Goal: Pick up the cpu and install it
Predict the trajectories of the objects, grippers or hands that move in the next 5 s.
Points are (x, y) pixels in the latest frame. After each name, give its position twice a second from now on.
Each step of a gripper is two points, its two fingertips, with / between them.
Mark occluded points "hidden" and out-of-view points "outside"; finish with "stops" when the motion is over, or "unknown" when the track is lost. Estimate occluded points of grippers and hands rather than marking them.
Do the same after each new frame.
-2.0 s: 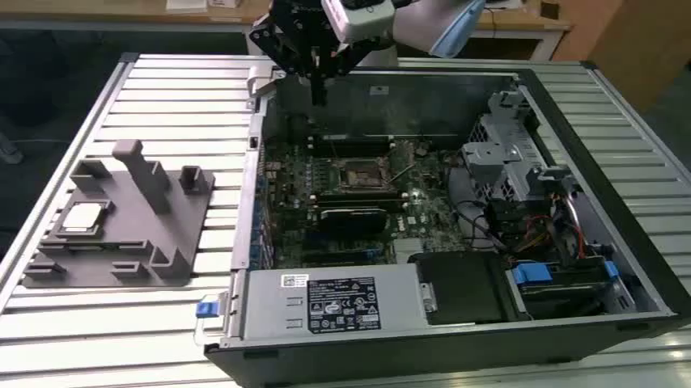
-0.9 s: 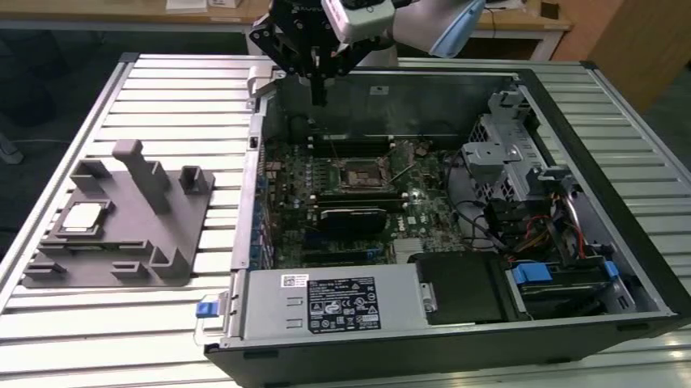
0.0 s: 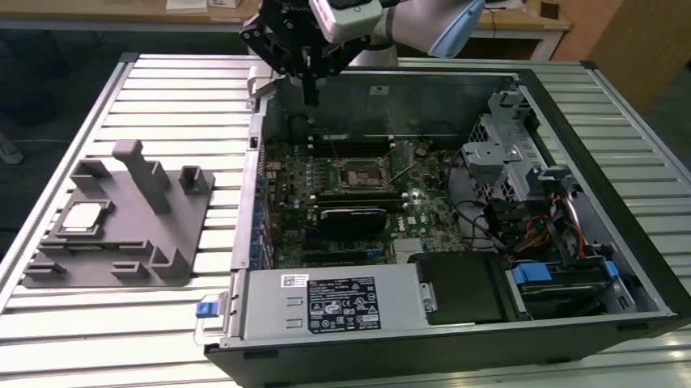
gripper: (310, 101)/(310, 101) (302, 101)/(301, 101) (292, 101)/(291, 101) (283, 101)/(282, 101) (274, 101)/(273, 101) (263, 101)/(263, 101) (254, 101)/(254, 101) (246, 101)/(245, 100) (237, 100)/(236, 100) (231, 100)/(230, 100) (226, 100)/(225, 100)

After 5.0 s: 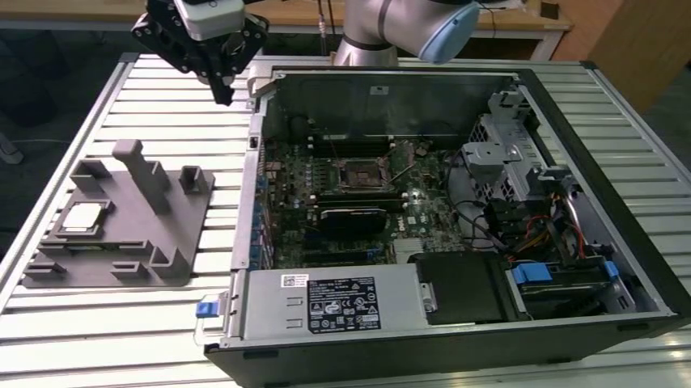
gripper: (226, 100)/(225, 100) (222, 100)/(221, 99) (218, 99)/(218, 99) (215, 99)/(215, 99) (211, 99)/(210, 99) (207, 98)/(206, 98) (202, 97)/(202, 97) (197, 97)/(197, 97) (192, 96)/(192, 96) (186, 95)/(185, 95) (176, 95)/(175, 95)

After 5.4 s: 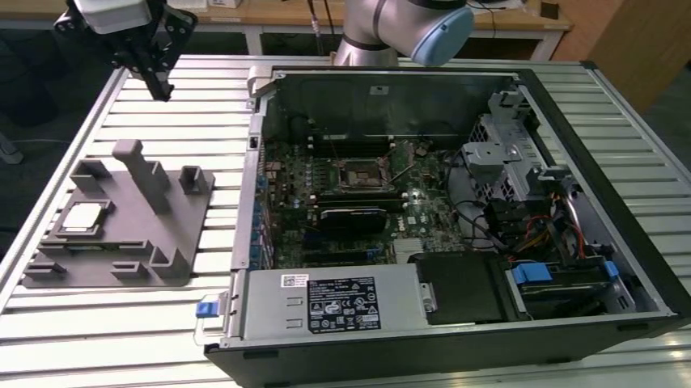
gripper: (165, 95)/(165, 95) (153, 95)/(152, 95) (138, 96)/(138, 96) (127, 98)/(126, 98) (117, 100)/(116, 100) (109, 103)/(108, 103) (102, 107)/(102, 107) (98, 112)/(98, 112) (94, 116)/(94, 116) (90, 120)/(90, 120) (86, 123)/(86, 123)

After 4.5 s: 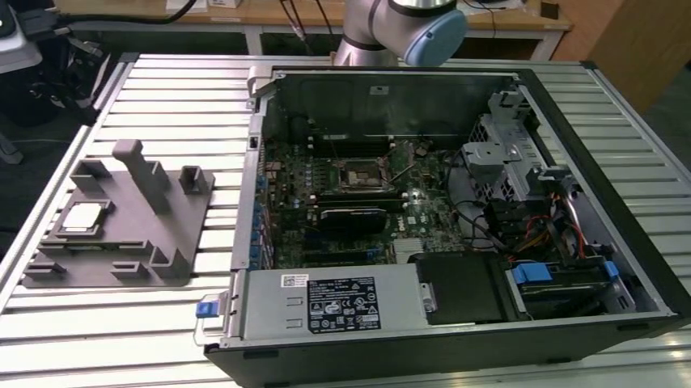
gripper: (90, 120)/(90, 120) (86, 123)/(86, 123) (82, 127)/(82, 127) (80, 130)/(79, 130) (80, 134)/(79, 134) (80, 137)/(79, 137) (80, 141)/(80, 141) (80, 144)/(80, 144) (80, 148)/(80, 148) stops

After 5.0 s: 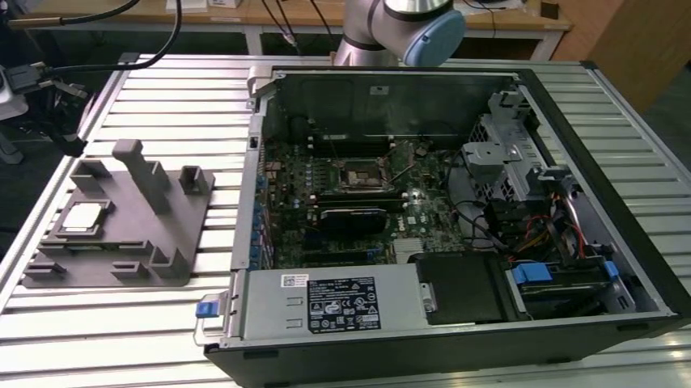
gripper: (79, 151)/(78, 151) (77, 152)/(77, 152) (76, 156)/(76, 156) (75, 158)/(74, 158) (74, 160)/(73, 160) (73, 162)/(73, 162) (73, 164)/(73, 164) (75, 166)/(74, 166) (76, 169)/(75, 169) stops

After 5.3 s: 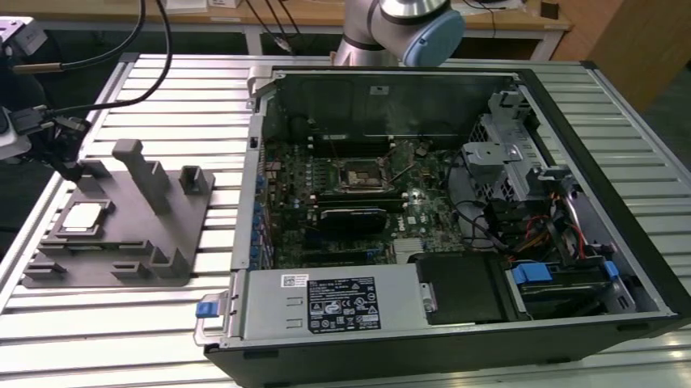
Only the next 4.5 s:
gripper: (78, 175)/(77, 175) (79, 178)/(78, 178) (79, 180)/(79, 180) (79, 183)/(78, 183) (78, 186)/(77, 186) (77, 189)/(77, 189) (77, 192)/(77, 192) (77, 195)/(77, 195) (76, 199)/(76, 199) (75, 203)/(75, 203)

